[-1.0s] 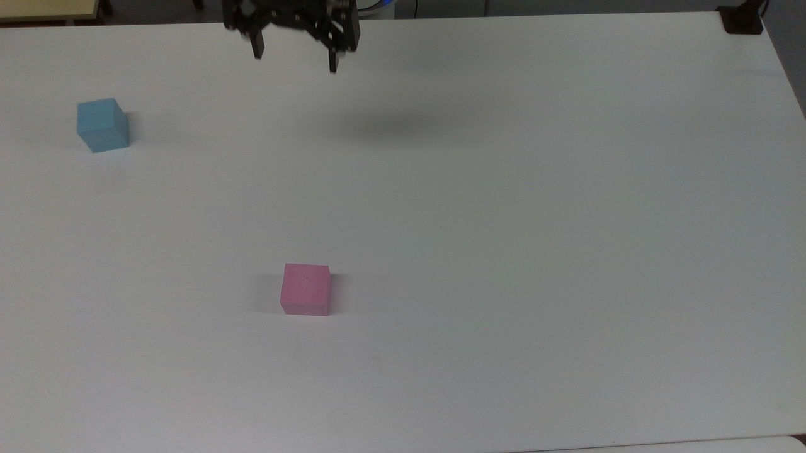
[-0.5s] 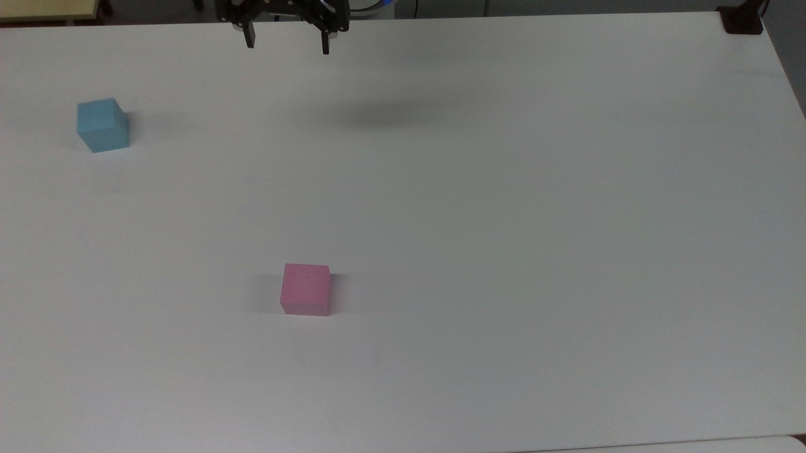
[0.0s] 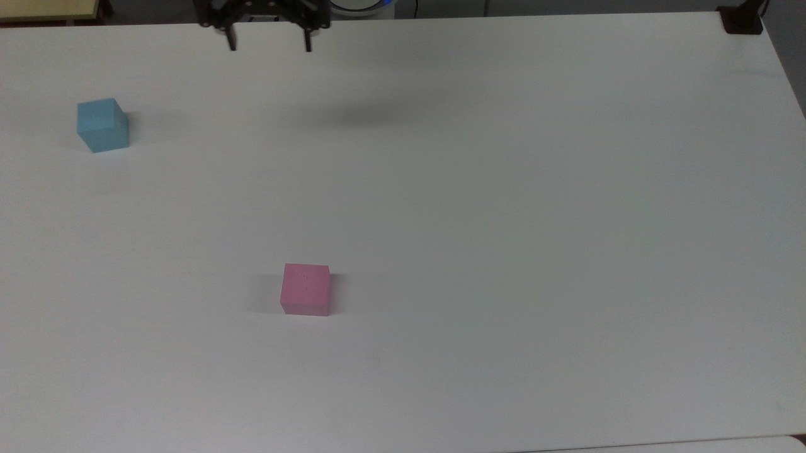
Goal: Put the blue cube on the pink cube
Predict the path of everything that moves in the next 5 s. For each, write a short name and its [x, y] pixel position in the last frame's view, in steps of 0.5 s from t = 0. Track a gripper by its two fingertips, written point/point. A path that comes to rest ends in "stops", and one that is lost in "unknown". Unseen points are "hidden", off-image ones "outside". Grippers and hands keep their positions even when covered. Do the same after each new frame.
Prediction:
blue cube: [103, 125] [103, 125] [103, 125] [103, 125] [98, 127] [118, 142] [231, 211] [282, 258] [291, 268] [295, 273] [297, 277]
black two-finger gripper: [233, 50]/[309, 52] [116, 78]/[185, 73] [75, 123]/[140, 122] [67, 129]/[126, 127] [73, 126]/[115, 130] [88, 136]/[134, 142] [204, 206]/[249, 214] [258, 253]/[301, 263] [268, 265]/[311, 273] [267, 267]/[321, 273] [247, 224]/[320, 230]

